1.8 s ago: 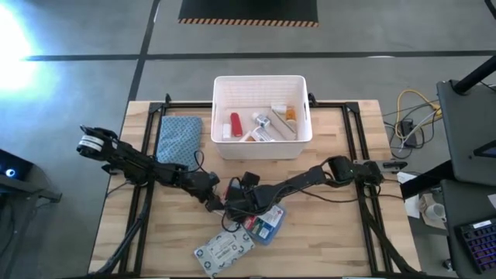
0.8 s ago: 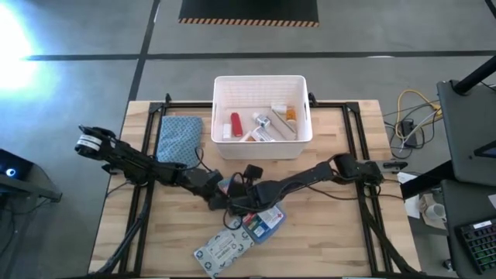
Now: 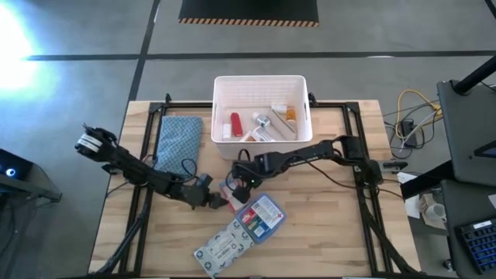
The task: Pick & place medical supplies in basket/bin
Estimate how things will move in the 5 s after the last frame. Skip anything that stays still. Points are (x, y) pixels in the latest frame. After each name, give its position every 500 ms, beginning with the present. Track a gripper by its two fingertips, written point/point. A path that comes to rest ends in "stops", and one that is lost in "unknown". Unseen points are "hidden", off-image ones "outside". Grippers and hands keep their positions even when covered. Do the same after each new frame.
robot's left gripper: (220, 199)/(228, 202) (226, 202)/(235, 204) (229, 200)/(237, 201) (230, 198)/(238, 200) (229, 201)/(237, 204) (228, 202)/(236, 205) (228, 203)/(236, 206) (226, 203)/(235, 205) (234, 200)/(242, 204) stops
robot's right gripper: (238, 194)/(247, 182) (236, 197)/(246, 187) (235, 203)/(243, 193) (236, 205)/(242, 194) (235, 205)/(240, 194) (237, 206)/(242, 194) (243, 198)/(252, 192) (241, 197)/(251, 193) (238, 196)/(248, 192) stops

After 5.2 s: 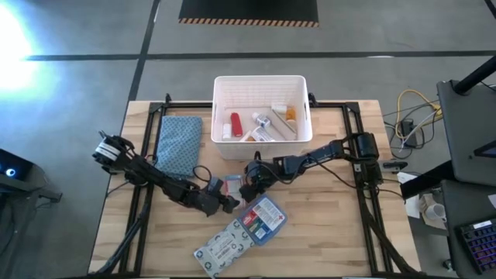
small red and white medicine box: (234, 191) (234, 191) (234, 191) (224, 200) (212, 177) (219, 135) (243, 127) (251, 126) stops
robot's left gripper: (229, 199)/(239, 203) (231, 199)/(239, 202) (233, 200)/(236, 201) (223, 212)/(223, 212) (214, 192)/(214, 193) (219, 140)/(221, 142) (221, 106)/(229, 111) (213, 184)/(217, 194) (206, 232)/(207, 239) (222, 229)/(225, 238) (248, 209)/(252, 219)
robot's right gripper: (242, 197)/(245, 195) (242, 196)/(244, 195) (242, 196)/(244, 194) (242, 184)/(245, 180) (248, 160)/(251, 156) (254, 154)/(257, 149) (261, 162)/(264, 156) (263, 181)/(265, 174) (270, 225)/(274, 218) (274, 232)/(287, 227) (275, 221)/(287, 219)

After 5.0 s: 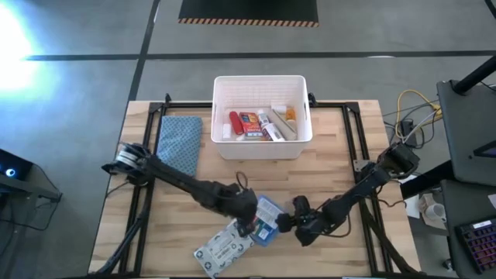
small red and white medicine box: (251, 126) (251, 126) (251, 126) (251, 126) (251, 126) (251, 126) (251, 126) (251, 126) (247, 118) stops
blue first aid kit: (263, 220) (261, 219) (255, 214) (248, 206) (249, 203) (246, 202) (240, 161) (251, 110) (257, 122) (260, 130) (260, 130)
robot's left gripper: (248, 209)/(252, 219) (241, 211)/(245, 221) (234, 211)/(238, 220) (233, 209)/(237, 218) (233, 206)/(237, 215) (225, 193)/(230, 201) (204, 187)/(207, 193) (201, 195)/(203, 202) (197, 222)/(199, 231) (195, 239)/(198, 248) (199, 246)/(202, 253)
robot's right gripper: (275, 221)/(287, 219) (269, 223)/(279, 219) (260, 214)/(270, 208) (246, 206)/(255, 198) (247, 208)/(257, 203) (250, 205)/(256, 202) (243, 176)/(249, 171) (255, 106)/(262, 104) (253, 121)/(268, 112) (253, 224)/(263, 209) (237, 265)/(247, 253)

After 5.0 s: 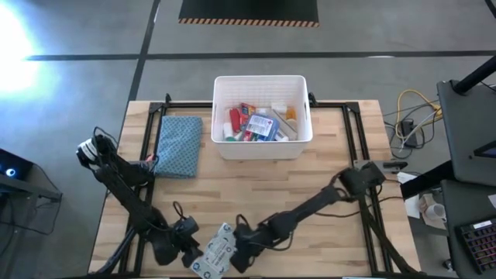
white patterned flat packet: (217, 253) (216, 250) (219, 245) (220, 239) (226, 181) (248, 144) (271, 107) (278, 99) stops
robot's left gripper: (199, 246)/(202, 253) (204, 245)/(208, 252) (205, 239)/(210, 246) (208, 233)/(213, 240) (200, 221)/(202, 230) (204, 178)/(205, 189) (228, 148)/(231, 157) (213, 136)/(216, 143) (191, 134)/(192, 139) (188, 141)/(189, 147) (189, 143)/(190, 150)
robot's right gripper: (237, 265)/(247, 253) (221, 251)/(232, 241) (213, 241)/(223, 231) (217, 238)/(223, 232) (226, 187)/(231, 182) (269, 106)/(276, 104) (272, 96)/(282, 89) (295, 125)/(299, 113) (312, 147)/(311, 135) (314, 167)/(310, 156) (315, 169)/(311, 160)

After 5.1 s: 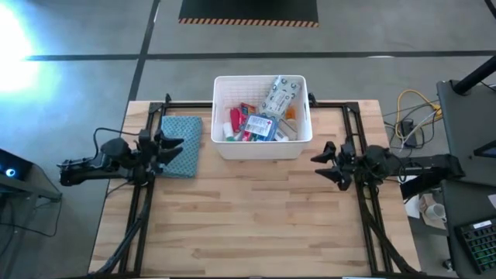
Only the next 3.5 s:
robot's left gripper: (189, 143)/(189, 150) (192, 148)/(193, 155) (194, 153)/(196, 159) (195, 154)/(197, 161) (197, 157)/(199, 164) (197, 159)/(200, 166) stops
robot's right gripper: (315, 170)/(310, 160) (313, 172)/(309, 161) (323, 167)/(318, 157) stops

